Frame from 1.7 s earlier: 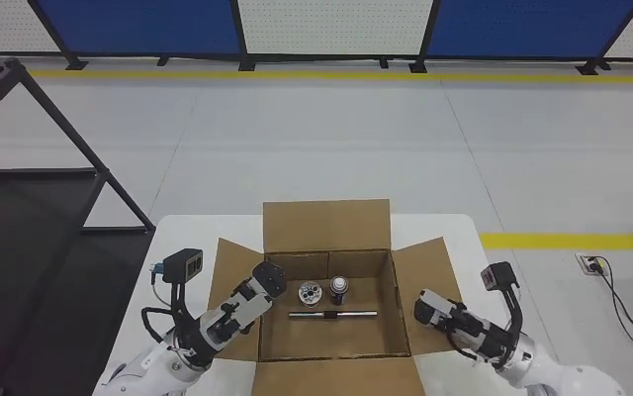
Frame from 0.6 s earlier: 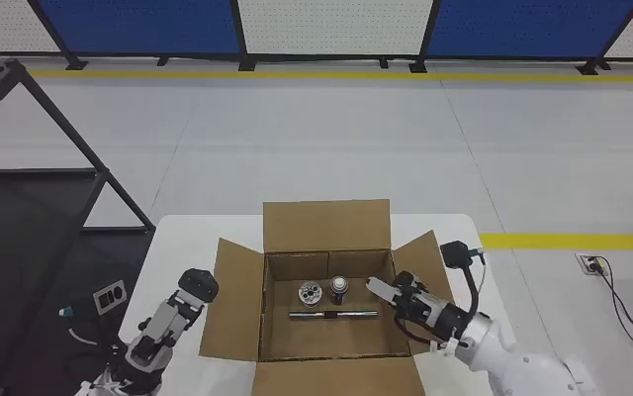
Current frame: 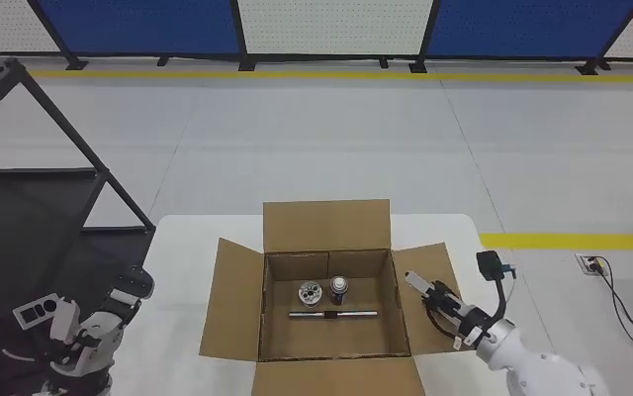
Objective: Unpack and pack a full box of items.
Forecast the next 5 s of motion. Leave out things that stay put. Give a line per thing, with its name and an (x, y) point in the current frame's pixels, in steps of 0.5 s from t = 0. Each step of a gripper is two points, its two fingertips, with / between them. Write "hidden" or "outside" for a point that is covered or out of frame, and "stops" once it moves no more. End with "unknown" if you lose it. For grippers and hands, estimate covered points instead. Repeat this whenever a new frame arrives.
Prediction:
purple spray can: (338, 290) (336, 290) (334, 290) (333, 290) (333, 290) (333, 290) (333, 290) (334, 289) (340, 283) (345, 277) (437, 233)
robot's left gripper: (141, 268)/(62, 305) (142, 268)/(62, 305) (142, 268)/(62, 305) (142, 268)/(62, 305) (126, 263)/(44, 294) (125, 262)/(42, 292) (127, 265)/(39, 293) (125, 267)/(37, 296) (124, 266)/(36, 294) (135, 263)/(53, 286) (150, 259)/(75, 278)
robot's right gripper: (406, 273)/(430, 290) (390, 283)/(412, 303) (397, 273)/(418, 292) (360, 280)/(393, 269) (289, 297)/(338, 278) (289, 293)/(337, 278) (301, 300)/(356, 279) (307, 294)/(359, 279) (324, 287)/(339, 283) (331, 275)/(349, 269) (429, 230)/(452, 232)

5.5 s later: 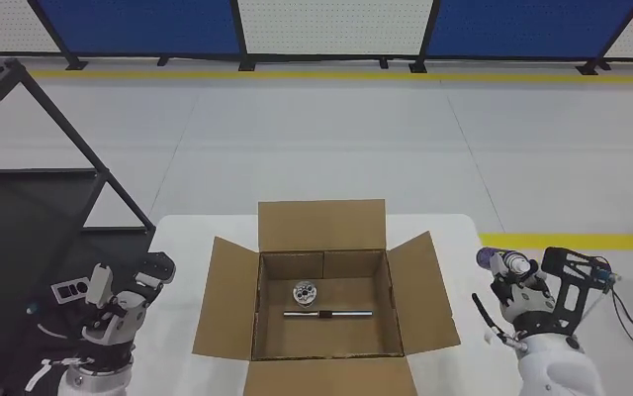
purple spray can: (501, 260) (501, 266) (501, 271) (500, 276) (493, 280) (484, 287) (478, 297) (472, 304) (463, 307) stops
robot's right gripper: (497, 254)/(518, 262) (499, 261)/(520, 267) (496, 270)/(517, 274) (496, 270)/(517, 274) (487, 272)/(508, 275) (475, 283)/(494, 282) (468, 294)/(486, 293) (463, 302)/(481, 300) (458, 302)/(474, 302) (450, 302)/(474, 302) (445, 299)/(493, 300)

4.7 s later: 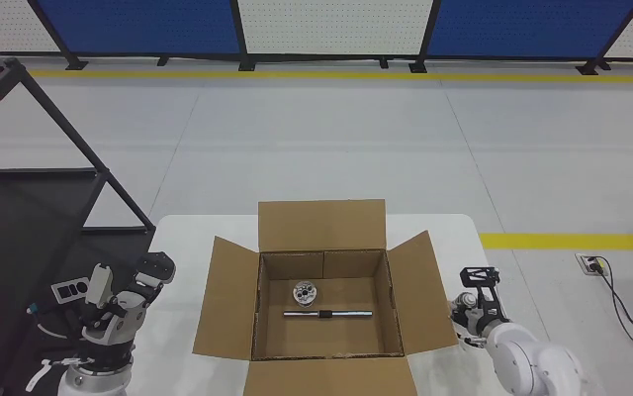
robot's left gripper: (164, 255)/(98, 269) (164, 255)/(98, 269) (164, 255)/(98, 269) (164, 255)/(98, 269) (164, 255)/(98, 269) (164, 255)/(97, 269) (144, 257)/(72, 273) (145, 257)/(72, 272) (139, 259)/(63, 276) (138, 262)/(62, 280) (140, 263)/(64, 282)
robot's right gripper: (443, 303)/(482, 302) (451, 295)/(510, 298) (472, 280)/(540, 277) (367, 270)/(441, 239) (337, 279)/(412, 244) (266, 314)/(319, 256) (282, 315)/(327, 267) (284, 320)/(327, 274) (283, 316)/(326, 278) (286, 308)/(319, 283) (288, 297)/(308, 283)

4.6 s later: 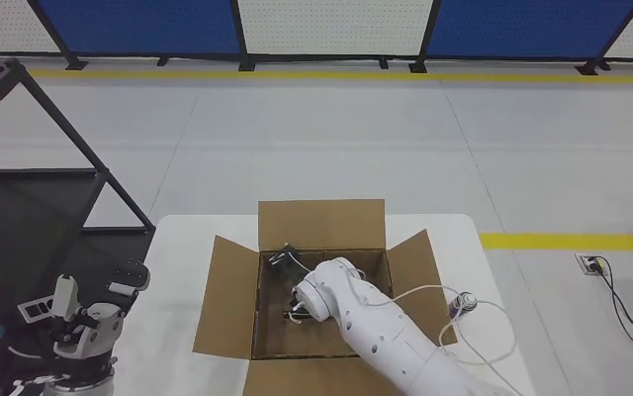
round metal part with holes: hidden hidden hidden (389, 254) (469, 250) (475, 258) (518, 288) (509, 306) (502, 324) (495, 328) (487, 332)
robot's left gripper: (137, 262)/(61, 281) (142, 263)/(67, 282) (155, 263)/(84, 279) (167, 262)/(102, 275) (187, 258)/(131, 266) (193, 258)/(141, 266) (205, 258)/(158, 264) (205, 259)/(159, 265) (203, 260)/(157, 266) (205, 257)/(161, 262) (201, 256)/(157, 260)
robot's right gripper: (290, 304)/(314, 286) (289, 298)/(309, 283) (309, 293)/(336, 275) (372, 255)/(407, 244) (456, 244)/(491, 252) (458, 248)/(493, 255) (505, 284)/(539, 292) (497, 303)/(530, 308) (490, 324)/(522, 327) (473, 333)/(502, 335) (469, 332)/(496, 336)

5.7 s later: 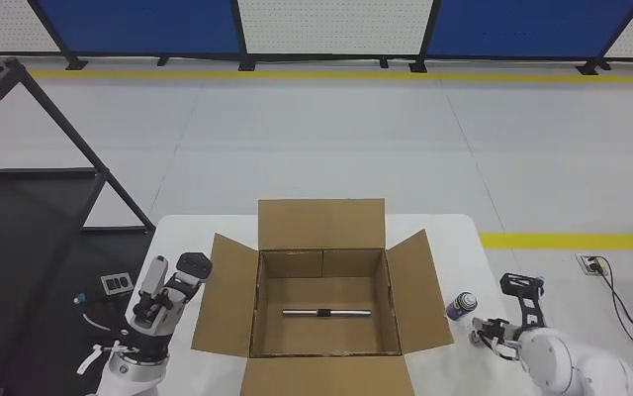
robot's left gripper: (202, 256)/(157, 261) (151, 252)/(84, 268) (113, 271)/(27, 297) stops
robot's right gripper: (471, 320)/(539, 334) (466, 267)/(543, 250) (348, 300)/(408, 241) (322, 304)/(369, 255) (319, 307)/(360, 255) (313, 317)/(328, 257) (321, 321)/(332, 261) (323, 336)/(332, 280) (322, 328)/(324, 302) (320, 325)/(322, 304) (321, 324)/(323, 308)

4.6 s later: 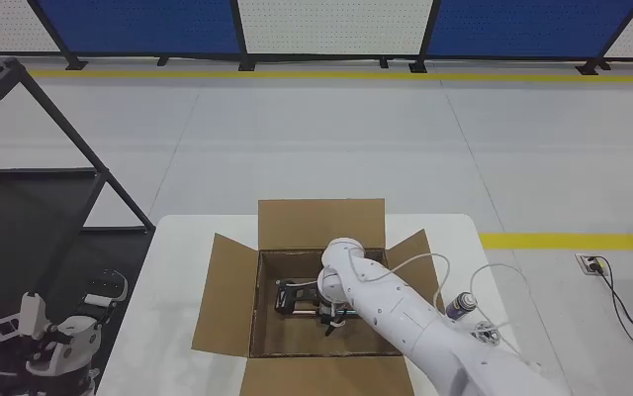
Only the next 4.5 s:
metal rod: (326, 313) (326, 312) (324, 297) (325, 284) (332, 284) (352, 282) (420, 269) (489, 255) (540, 320) (525, 345)
robot's right gripper: (320, 325)/(322, 305) (322, 321)/(323, 311) (316, 297)/(316, 295) (313, 284)/(314, 282) (325, 291)/(326, 288) (329, 286)/(331, 283) (336, 271)/(338, 268) (468, 243)/(470, 240) (534, 320)/(536, 319) (524, 338)/(526, 337)

